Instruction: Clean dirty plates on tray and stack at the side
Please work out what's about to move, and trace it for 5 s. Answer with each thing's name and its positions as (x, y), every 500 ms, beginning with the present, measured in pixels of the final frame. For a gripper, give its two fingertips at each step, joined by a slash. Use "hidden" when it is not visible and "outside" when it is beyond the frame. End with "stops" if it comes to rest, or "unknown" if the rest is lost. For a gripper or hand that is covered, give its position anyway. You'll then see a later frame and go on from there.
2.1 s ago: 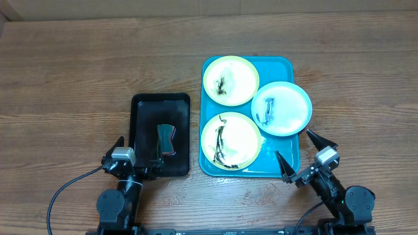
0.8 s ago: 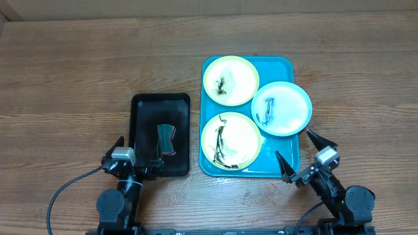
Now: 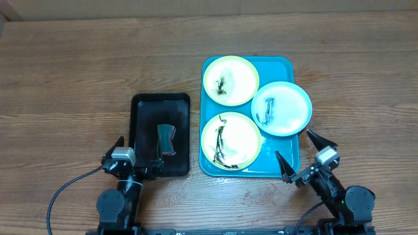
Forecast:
green and red sponge: (166, 140) (166, 140) (166, 140) (166, 140) (166, 140) (167, 140) (168, 142) (168, 145) (177, 134) (191, 116) (210, 109)
robot's left gripper: (123, 138)/(156, 139) (116, 136)/(151, 135) (119, 131)/(155, 134) (120, 114)/(157, 111) (142, 130)/(166, 125) (158, 136)/(167, 133) (159, 133)/(174, 130) (166, 145)/(170, 144) (168, 125)/(168, 125) (179, 98)/(180, 98) (216, 107)/(217, 107)
robot's right gripper: (276, 150)/(306, 131) (277, 150)/(307, 130) (283, 146)/(315, 126) (290, 111)/(323, 101) (267, 115)/(293, 117) (261, 138)/(284, 141) (261, 137)/(284, 140) (261, 136)/(284, 139) (263, 136)/(278, 138) (262, 146)/(267, 146) (265, 145)/(265, 145)

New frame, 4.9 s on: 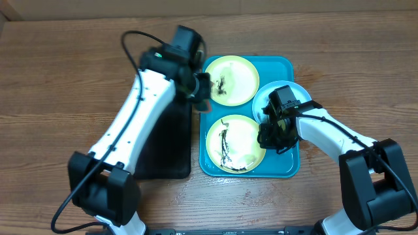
yellow plate: (236, 144) (236, 144) (236, 142) (237, 141) (237, 139) (238, 138) stops
green and red sponge: (201, 102) (234, 128) (219, 133) (218, 135) (218, 137) (225, 131) (226, 127) (225, 126) (228, 132) (224, 144) (222, 139)
robot's left gripper: (206, 99)/(206, 99) (234, 123)/(234, 123) (215, 127)/(215, 127) (237, 135)/(237, 135) (220, 146)/(220, 146) (223, 125)/(223, 125) (233, 122)/(233, 122) (224, 117)/(225, 117) (227, 134)/(227, 134) (244, 146)/(244, 146) (228, 152)/(228, 152)

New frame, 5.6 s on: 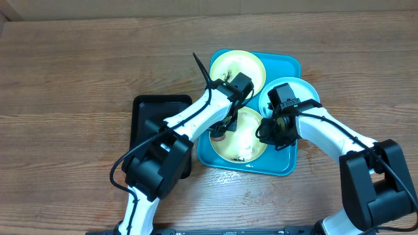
green and red sponge: (219, 133) (242, 142) (253, 150) (257, 148) (238, 148) (234, 137) (249, 138) (243, 145) (229, 149) (212, 129) (189, 115)
robot's left gripper: (214, 127)/(214, 127) (249, 140)/(250, 140) (259, 148)/(259, 148) (257, 144)/(258, 144) (236, 151)/(236, 151) (224, 127)/(224, 127) (257, 138)/(258, 138) (247, 155)/(247, 155) (224, 145)/(224, 145) (204, 126)/(205, 126) (178, 101)/(178, 101)

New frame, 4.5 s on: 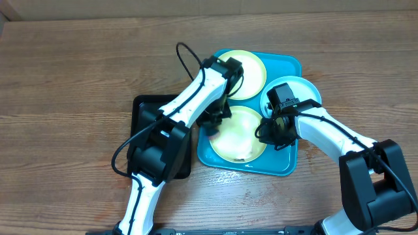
yellow plate: (238, 134) (238, 134) (238, 134) (219, 119) (201, 103) (175, 105) (168, 100) (166, 103) (165, 106) (193, 115) (222, 123)
green and red sponge: (212, 129) (189, 115) (171, 127) (174, 127) (176, 127) (176, 127) hidden hidden hidden hidden hidden
robot's left gripper: (204, 126)/(205, 126) (178, 101)/(178, 101) (168, 123)/(170, 122) (149, 111)/(173, 104) (94, 105)/(123, 81) (83, 107)/(111, 81) (82, 108)/(110, 81) (82, 108)/(110, 81) (82, 108)/(110, 81) (83, 107)/(112, 82) (107, 99)/(140, 84)
robot's right gripper: (268, 141)/(268, 141) (268, 141)/(268, 141) (268, 140)/(268, 140) (274, 134)/(274, 134) (232, 95)/(232, 95) (207, 97)/(207, 97) (206, 97)/(206, 97) (202, 99)/(202, 99) (200, 102)/(200, 102) (218, 103)/(218, 103) (269, 110)/(269, 110)

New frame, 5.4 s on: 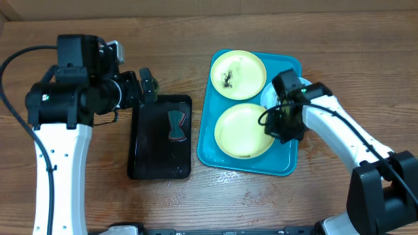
yellow plate: (244, 131) (325, 97) (350, 101) (344, 114) stops
light blue plate: (291, 103) (291, 103) (290, 103) (290, 103) (290, 103) (289, 103) (288, 104) (284, 108) (265, 120) (257, 125) (257, 125)
robot's left gripper: (123, 96)/(157, 86) (132, 101)/(165, 92) (133, 101)/(166, 93) (135, 99)/(168, 92) (135, 100)/(168, 92) (135, 102)/(168, 95) (135, 102)/(168, 95) (135, 102)/(168, 95) (133, 102)/(163, 95) (154, 115)/(178, 111) (174, 127)/(178, 127)
robot's right gripper: (275, 136)/(275, 136) (337, 103)/(337, 103) (375, 132)/(375, 132) (348, 121)/(360, 133) (317, 94)/(331, 101) (316, 108)/(316, 108) (312, 96)/(325, 101) (312, 117)/(312, 117) (287, 126)/(287, 126) (286, 122)/(295, 124) (287, 112)/(296, 114)

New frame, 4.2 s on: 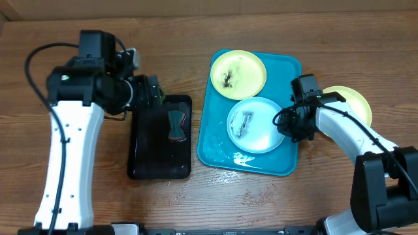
green and red sponge: (177, 126) (177, 127) (177, 129) (177, 138) (177, 150) (176, 151) (174, 149) (172, 146) (170, 142) (166, 135) (175, 118)
robot's left gripper: (135, 103)/(163, 96) (164, 117)/(185, 114) (176, 128)/(177, 128) (174, 128)/(175, 128) (174, 146)/(174, 146) (161, 137)/(175, 133) (172, 155)/(174, 155) (167, 145)/(170, 144) (170, 144)/(171, 144) (163, 133)/(163, 133) (161, 145)/(161, 145)
robot's right gripper: (284, 131)/(286, 132) (289, 110)/(299, 113) (286, 113)/(295, 115) (286, 114)/(295, 116) (286, 114)/(295, 116) (286, 114)/(295, 116) (286, 113)/(296, 115) (286, 113)/(295, 115) (286, 112)/(295, 115) (286, 112)/(295, 115) (285, 109)/(297, 112)

